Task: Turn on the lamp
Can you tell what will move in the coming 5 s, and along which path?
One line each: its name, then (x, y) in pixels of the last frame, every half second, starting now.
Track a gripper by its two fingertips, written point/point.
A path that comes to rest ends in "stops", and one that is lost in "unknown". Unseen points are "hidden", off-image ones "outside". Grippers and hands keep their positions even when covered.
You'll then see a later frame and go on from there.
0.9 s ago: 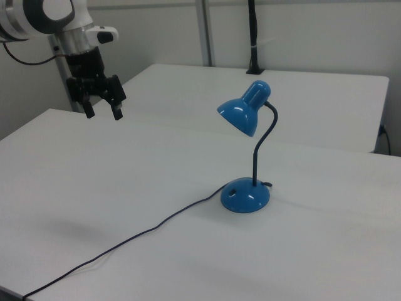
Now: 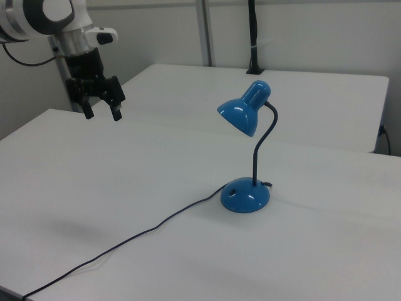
gripper: (118, 120)/(93, 119) (114, 123)/(98, 122) (106, 125)/(106, 125) (138, 133)/(138, 133) (180, 166)/(180, 166) (208, 185)/(207, 185) (220, 186)/(220, 186) (231, 187)/(231, 187) (234, 189)/(234, 189) (237, 188)/(237, 188) (238, 188)/(238, 188)

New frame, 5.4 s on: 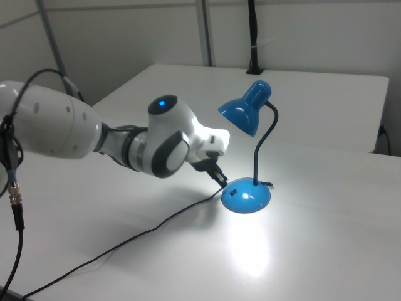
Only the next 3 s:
gripper: (224, 185)/(224, 184) (180, 165)/(180, 165) (148, 149)/(147, 149) (122, 134)/(122, 134) (110, 128)/(107, 128) (117, 127)/(99, 127) (118, 121)/(92, 118)

